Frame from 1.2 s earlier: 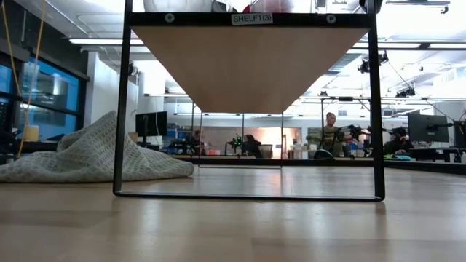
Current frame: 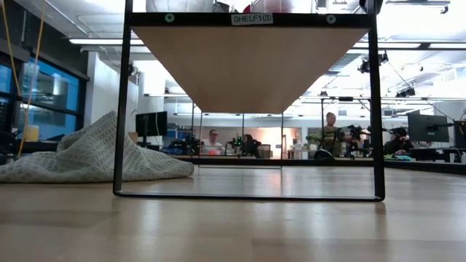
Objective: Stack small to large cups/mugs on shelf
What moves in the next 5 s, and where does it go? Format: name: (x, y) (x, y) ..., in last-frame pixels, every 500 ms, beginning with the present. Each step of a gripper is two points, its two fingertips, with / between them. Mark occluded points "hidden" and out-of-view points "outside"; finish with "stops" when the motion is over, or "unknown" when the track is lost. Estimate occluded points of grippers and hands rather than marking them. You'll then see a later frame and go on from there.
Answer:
clear plastic cup: (179, 2) (179, 2) (184, 2) (196, 2) stops
robot's left gripper: outside outside outside outside outside outside outside outside (117, 21)/(117, 21) (111, 57)/(111, 57) (110, 57)/(110, 57)

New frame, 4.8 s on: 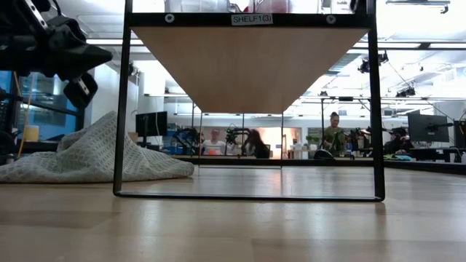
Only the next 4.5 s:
robot's right gripper: outside outside (359, 32)/(359, 32) (361, 79)/(361, 79) stops

